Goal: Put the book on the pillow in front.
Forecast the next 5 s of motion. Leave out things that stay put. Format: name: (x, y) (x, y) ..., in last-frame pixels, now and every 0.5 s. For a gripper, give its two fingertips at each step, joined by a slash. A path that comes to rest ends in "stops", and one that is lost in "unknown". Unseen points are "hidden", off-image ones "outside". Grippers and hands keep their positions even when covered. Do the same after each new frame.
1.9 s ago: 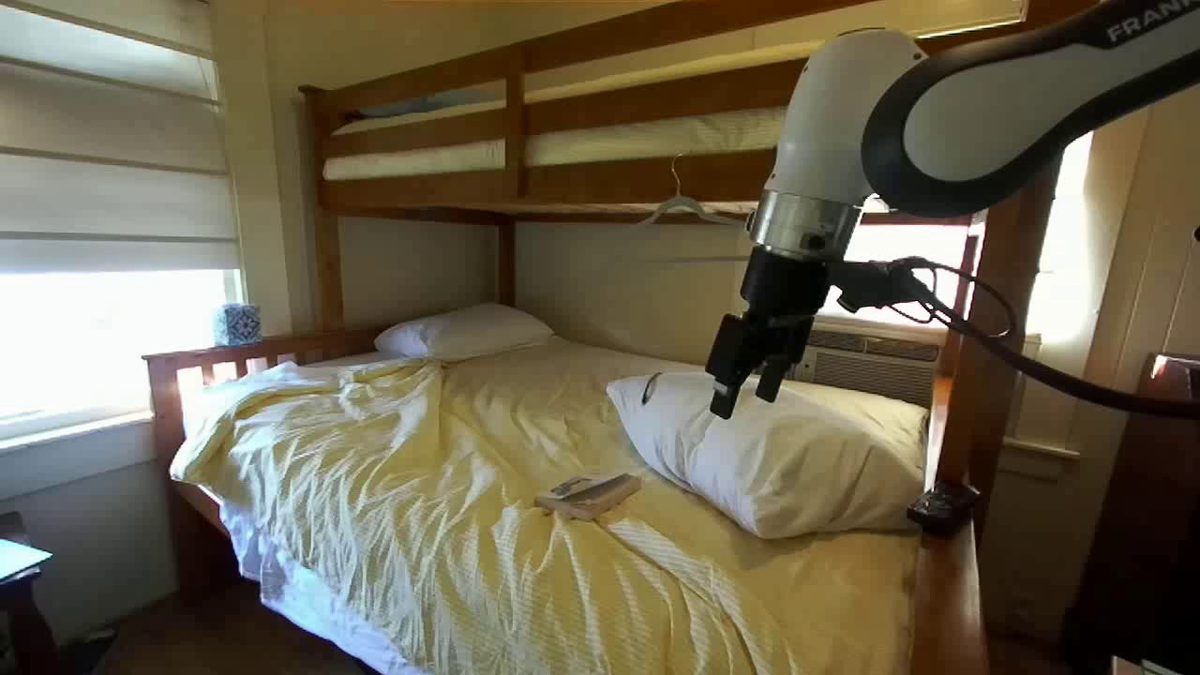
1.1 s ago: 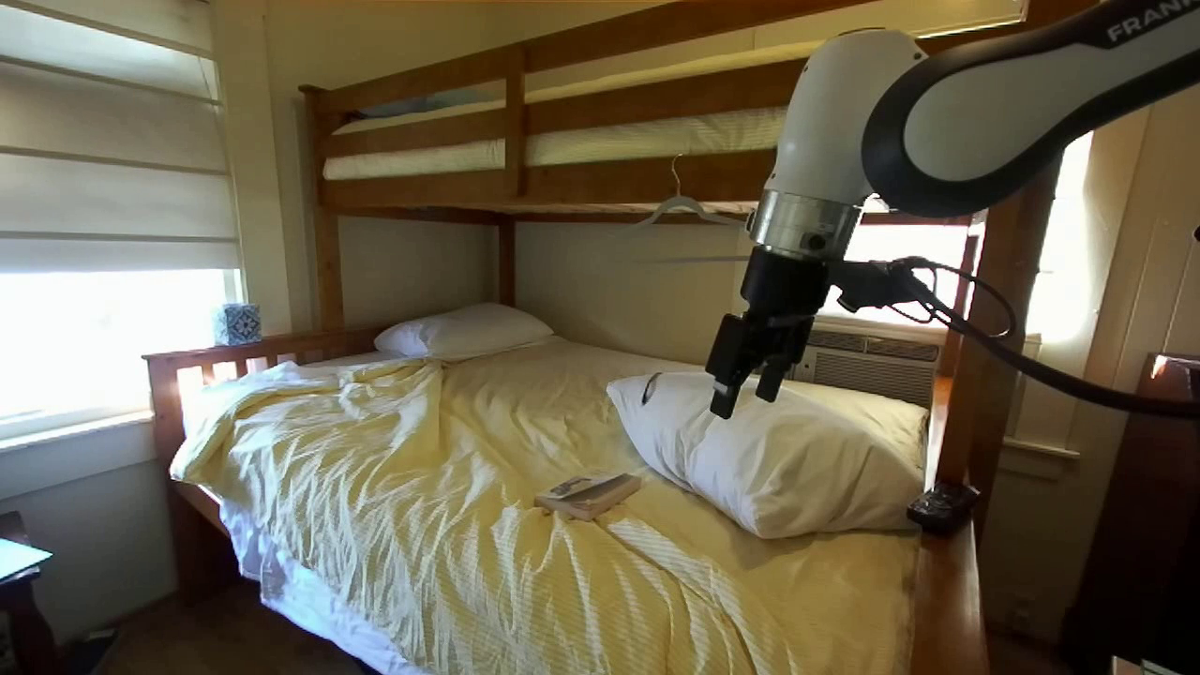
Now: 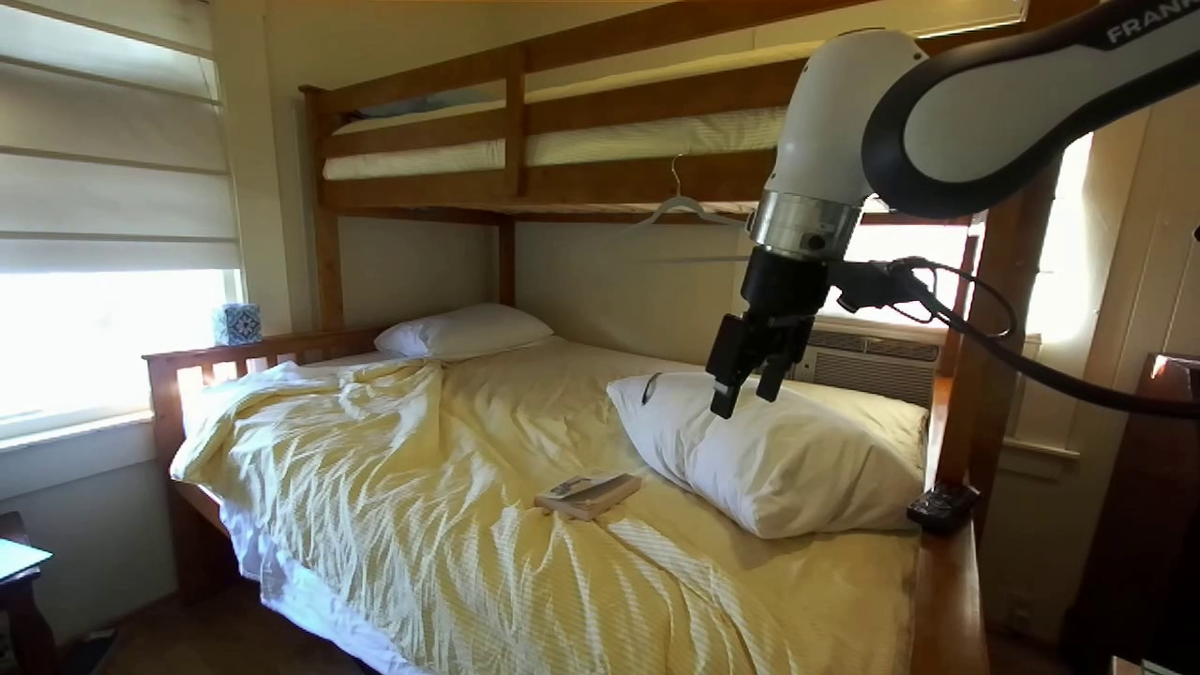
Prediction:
gripper: (764, 397)/(721, 412) (759, 381)/(723, 412) (700, 365)/(672, 404) (682, 364)/(654, 403) (682, 367)/(653, 405) (657, 390)/(639, 428) (634, 385)/(623, 424) (653, 403)/(630, 440) stops

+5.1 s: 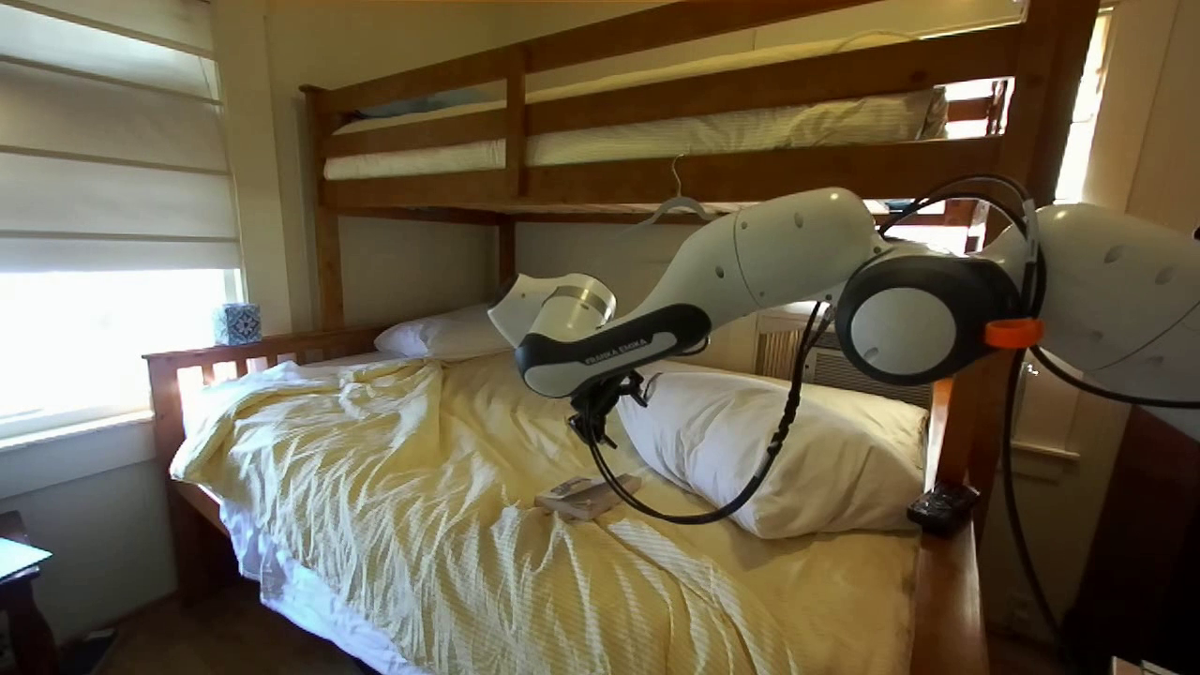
gripper: (645, 404)/(617, 442) (626, 411)/(594, 445) (605, 423)/(574, 457) (579, 480)/(553, 520) (597, 475)/(578, 520) (601, 475)/(586, 521) (618, 467)/(603, 512) (603, 464)/(597, 512) stops

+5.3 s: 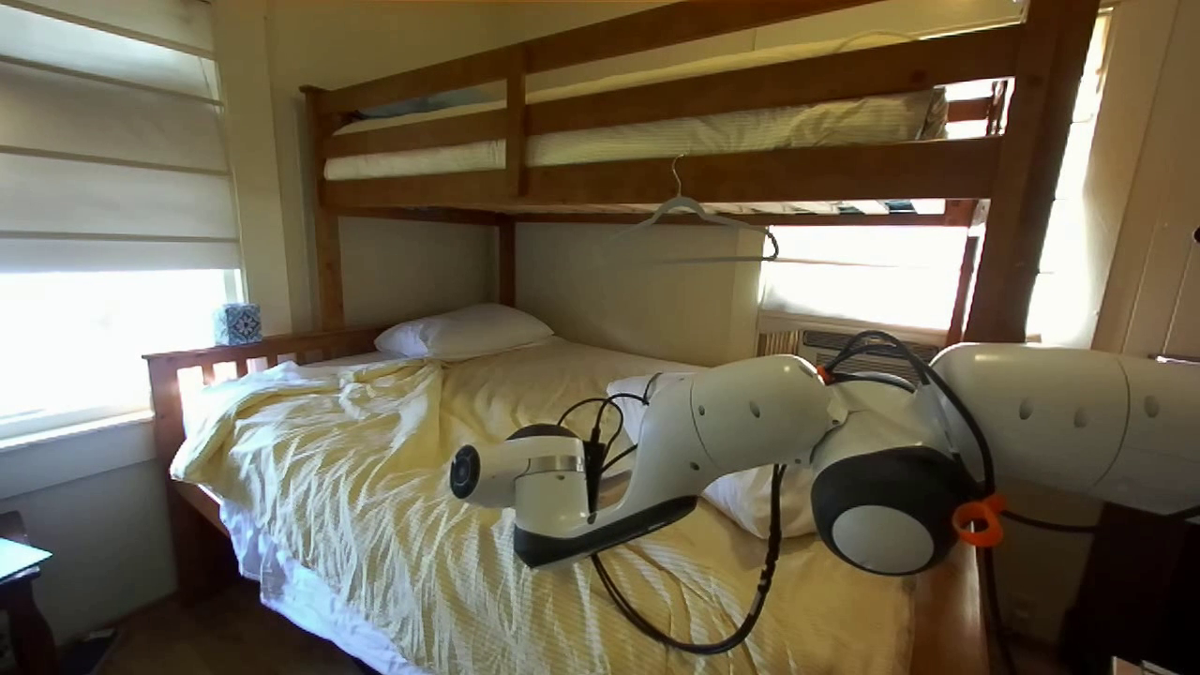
gripper: (597, 465)/(590, 512) (599, 466)/(589, 512) (606, 469)/(593, 510) (607, 484)/(600, 503) (596, 473)/(591, 483) (585, 425)/(579, 435) (595, 417)/(589, 427) (539, 476)/(531, 486) (525, 465)/(517, 476) (587, 372)/(581, 382) (695, 355)/(689, 363)

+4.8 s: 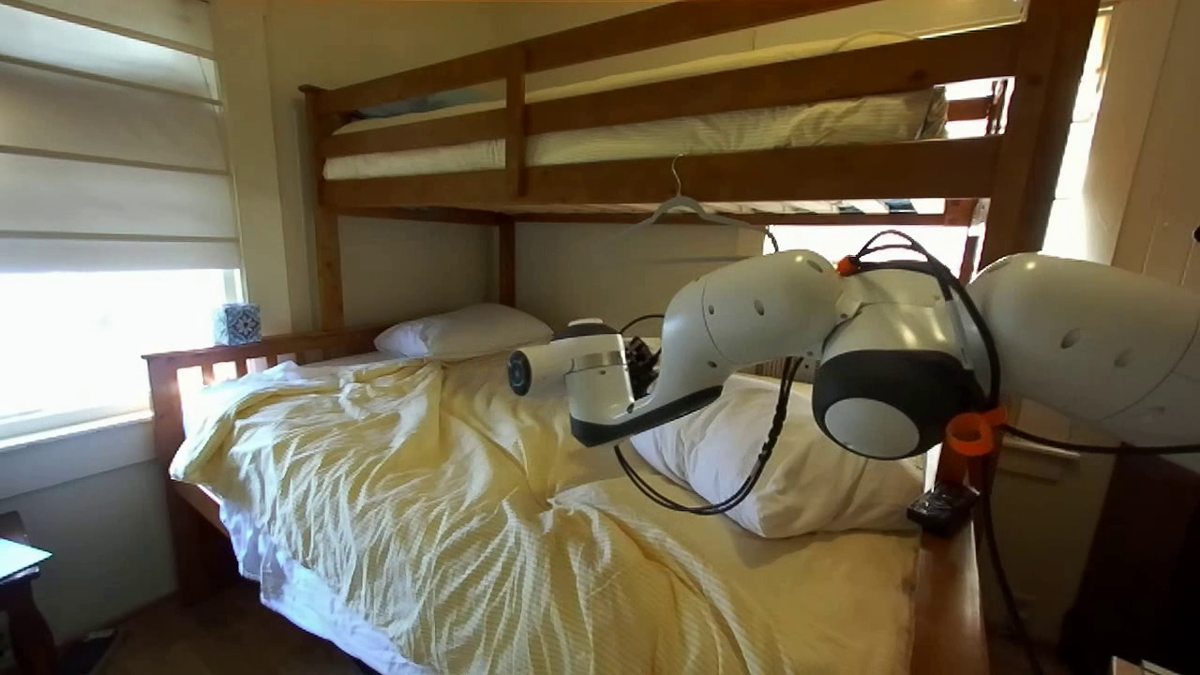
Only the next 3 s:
gripper: (650, 359)/(644, 367) (732, 358)/(727, 365) (751, 350)/(747, 358) (751, 355)/(748, 364) (732, 363)/(724, 388) (684, 359)/(666, 395) (663, 347)/(635, 378)

